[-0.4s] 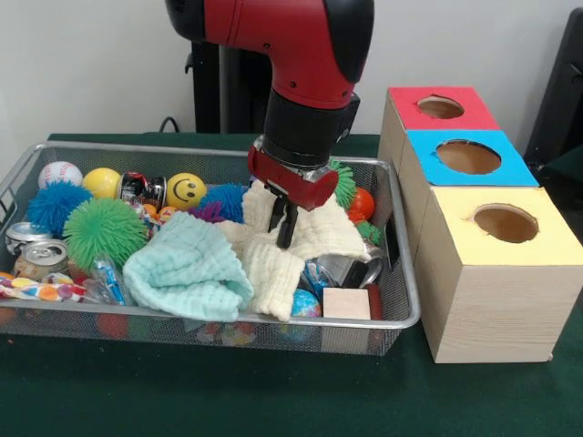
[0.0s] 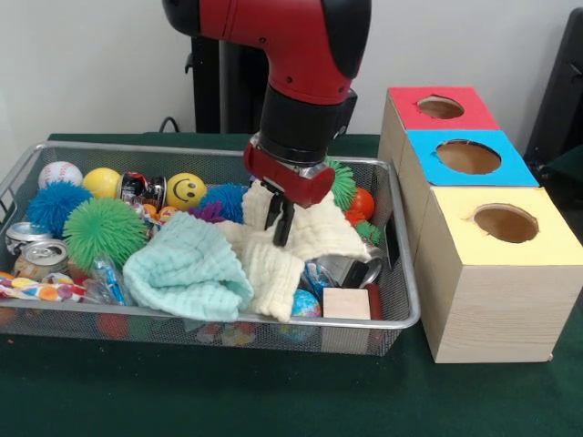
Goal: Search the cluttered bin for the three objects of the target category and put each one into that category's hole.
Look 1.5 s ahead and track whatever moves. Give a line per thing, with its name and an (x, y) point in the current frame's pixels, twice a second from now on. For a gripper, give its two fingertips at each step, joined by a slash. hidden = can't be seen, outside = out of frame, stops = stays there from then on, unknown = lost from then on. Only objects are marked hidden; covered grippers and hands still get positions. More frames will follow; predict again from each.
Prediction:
cream knitted cloth: (287, 240) (275, 238) (256, 230) (224, 212)
gripper: (271, 238)/(271, 238) (247, 219)/(247, 219) (222, 182)/(222, 182) (180, 177)/(180, 177)

